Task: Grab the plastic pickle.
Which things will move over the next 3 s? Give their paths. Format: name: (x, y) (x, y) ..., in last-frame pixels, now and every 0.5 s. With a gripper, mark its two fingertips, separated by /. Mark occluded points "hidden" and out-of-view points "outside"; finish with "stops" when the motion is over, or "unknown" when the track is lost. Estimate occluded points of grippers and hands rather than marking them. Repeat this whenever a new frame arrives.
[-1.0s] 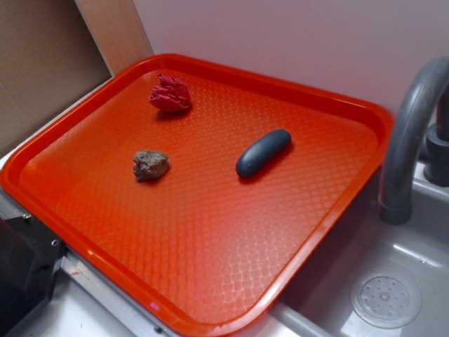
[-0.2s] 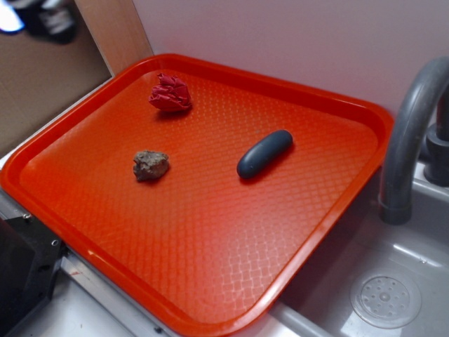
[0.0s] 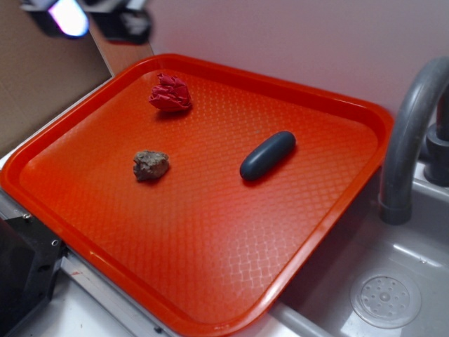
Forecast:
dark green plastic pickle: (267, 155) (267, 155) (268, 155) (264, 153) (262, 153) (234, 112) (188, 44)
robot's right gripper: (85, 34)/(134, 35) (199, 80)/(254, 88) (227, 109)/(275, 122) (249, 141)/(288, 160) (254, 145)/(281, 160) (234, 128)/(260, 146) (172, 34)/(203, 46)

